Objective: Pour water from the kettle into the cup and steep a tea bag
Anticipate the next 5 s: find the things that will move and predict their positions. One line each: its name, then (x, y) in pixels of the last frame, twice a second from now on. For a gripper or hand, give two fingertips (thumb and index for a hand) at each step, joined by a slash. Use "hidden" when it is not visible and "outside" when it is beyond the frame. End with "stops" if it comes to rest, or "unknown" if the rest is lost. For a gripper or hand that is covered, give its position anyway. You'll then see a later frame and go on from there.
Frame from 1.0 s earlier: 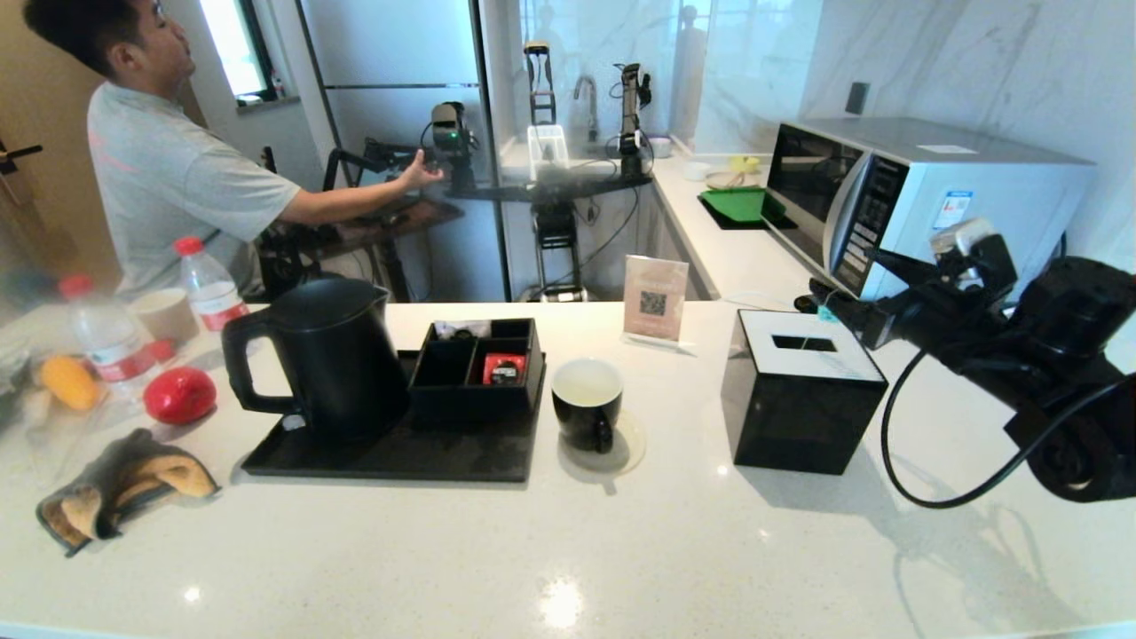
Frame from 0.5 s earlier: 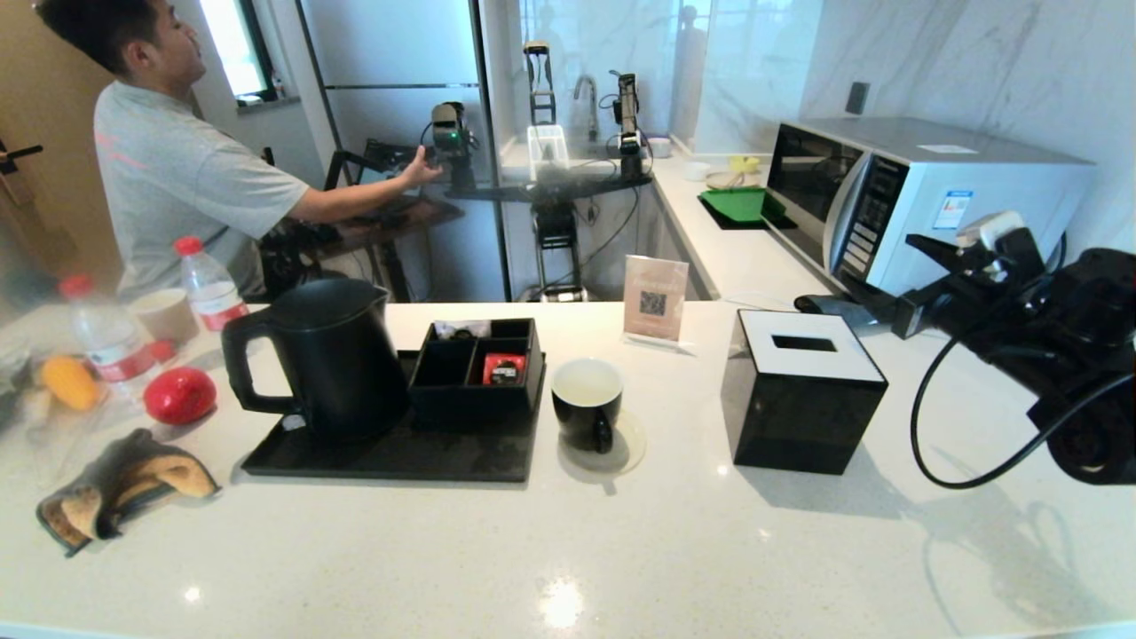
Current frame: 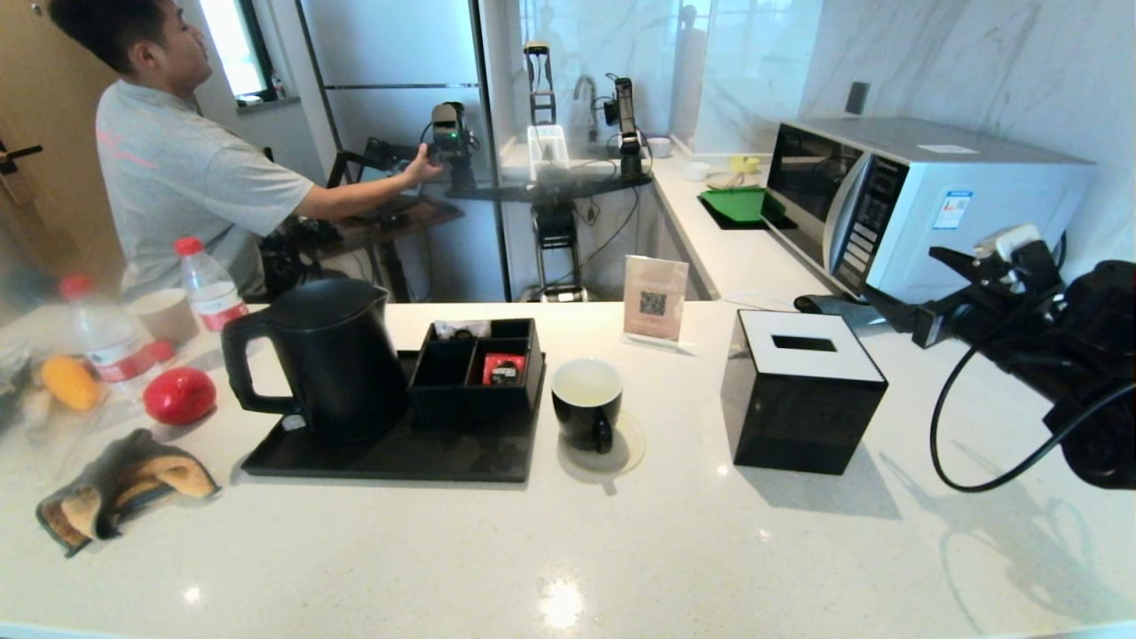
robot's right gripper: (853, 280)/(924, 248) (882, 262)/(952, 247) (920, 269)/(974, 264) (969, 274)/(971, 274) (1009, 288)/(1011, 288) (1050, 308)/(1052, 308) (1098, 318)/(1100, 317) (1127, 356)/(1130, 356) outside outside outside

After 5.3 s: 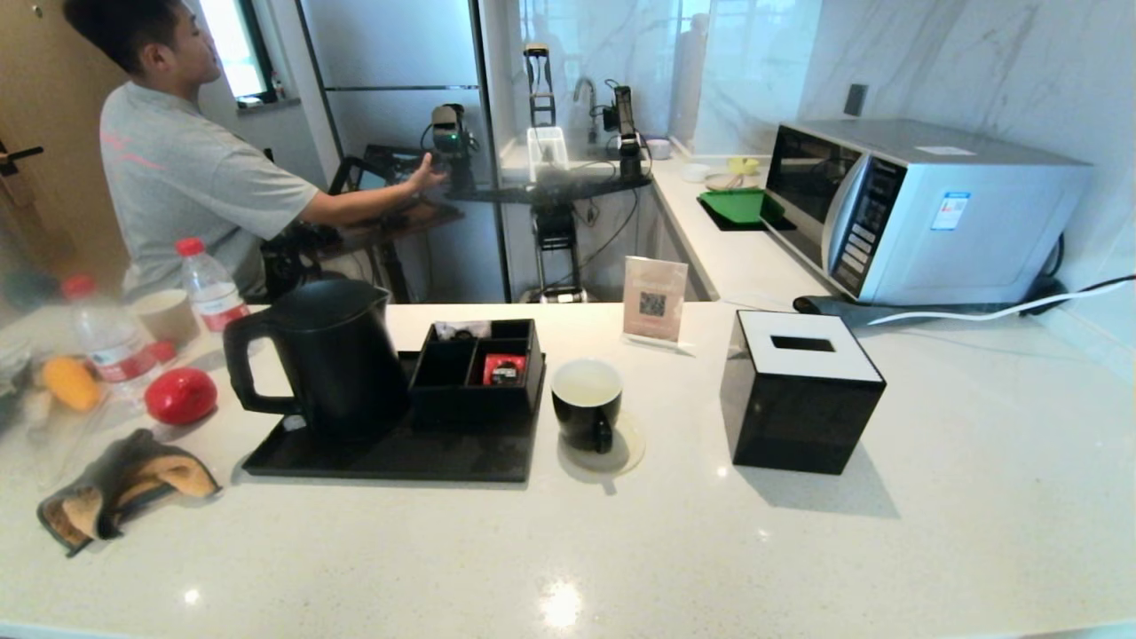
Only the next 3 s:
hand on the right: (430, 153)/(447, 174) (429, 151)/(444, 173) (428, 150)/(440, 173) (426, 148)/(436, 171) (403, 135)/(421, 154) (375, 124)/(396, 141) (348, 119)/(360, 140)

